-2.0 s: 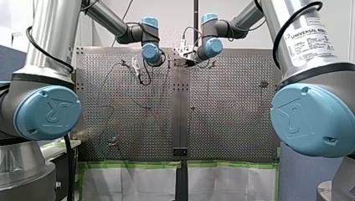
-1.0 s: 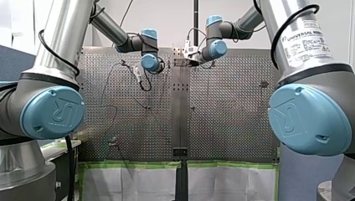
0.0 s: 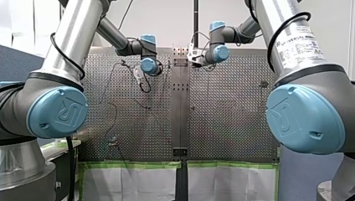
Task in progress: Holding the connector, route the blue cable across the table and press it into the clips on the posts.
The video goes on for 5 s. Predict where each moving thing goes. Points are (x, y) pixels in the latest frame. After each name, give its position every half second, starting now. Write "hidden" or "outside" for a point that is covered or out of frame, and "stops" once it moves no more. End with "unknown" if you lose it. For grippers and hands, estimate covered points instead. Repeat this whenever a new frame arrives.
robot's left gripper: (159, 68) (159, 70) (157, 69) (163, 64) (171, 54) (178, 59) (182, 61) (183, 58) (184, 68) stops

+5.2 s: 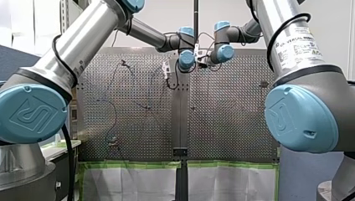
blue cable with connector: (131, 91) (131, 91) (132, 91) (134, 92) (136, 94) (139, 96) (142, 98) (144, 99) stops
robot's left gripper: (185, 68) (182, 69) (180, 61) (180, 69) (181, 81) (179, 106) (176, 116) (182, 108) (184, 112) (185, 109) (184, 107)
robot's right gripper: (199, 65) (198, 67) (199, 72) (202, 78) (206, 88) (208, 94) (208, 98) (209, 108) (210, 106) stops

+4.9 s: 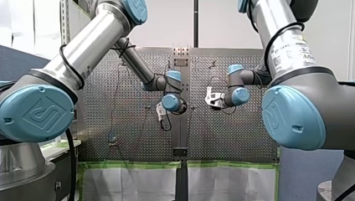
robot's left gripper: (184, 107) (186, 114) (184, 109) (185, 108) (185, 111) (185, 108) (192, 101) (208, 97) (210, 106) stops
robot's right gripper: (212, 107) (214, 107) (217, 107) (220, 106) (221, 107) stops

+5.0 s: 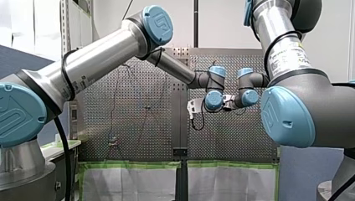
blue cable with connector: (151, 97) (151, 98) (152, 98) (152, 98) (152, 97) (152, 97) (152, 95) (152, 93) (153, 92) stops
robot's left gripper: (211, 106) (212, 112) (211, 103) (205, 109) (206, 109) (207, 109) (207, 93) (206, 79) (209, 70) (204, 70) (210, 69)
robot's right gripper: (223, 108) (223, 108) (223, 108) (225, 107) (225, 107) (225, 103) (225, 96) (226, 83) (229, 72) (226, 63) (226, 58)

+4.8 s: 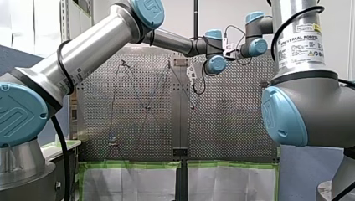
robot's left gripper: (207, 69) (214, 72) (208, 71) (206, 67) stops

